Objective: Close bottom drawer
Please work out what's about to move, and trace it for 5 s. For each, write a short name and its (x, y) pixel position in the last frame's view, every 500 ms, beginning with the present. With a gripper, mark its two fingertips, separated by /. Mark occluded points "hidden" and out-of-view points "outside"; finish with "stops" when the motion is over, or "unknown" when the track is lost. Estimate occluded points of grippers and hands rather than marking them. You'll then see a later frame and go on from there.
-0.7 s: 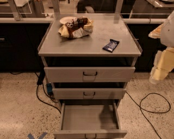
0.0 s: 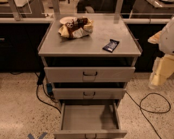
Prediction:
white robot gripper with yellow fingers: (148, 41)/(152, 87) (144, 63)/(146, 108) (141, 86)/(141, 128) (138, 94)/(137, 133) (135, 99)/(134, 128) (133, 108)/(132, 119) (129, 116)/(129, 120) (125, 124)/(125, 127) (124, 128)/(124, 130) (123, 130)/(122, 133) (118, 133)/(118, 136)

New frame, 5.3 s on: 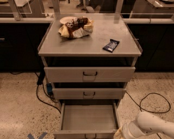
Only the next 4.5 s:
white robot gripper with yellow fingers: (114, 136)/(114, 138) (111, 138)/(111, 138) (110, 138)/(110, 138) (110, 138)/(110, 138) (110, 138)/(110, 138) (109, 138)/(109, 138) (107, 138)/(107, 138) (105, 138)/(105, 138) (103, 138)/(103, 138) outside

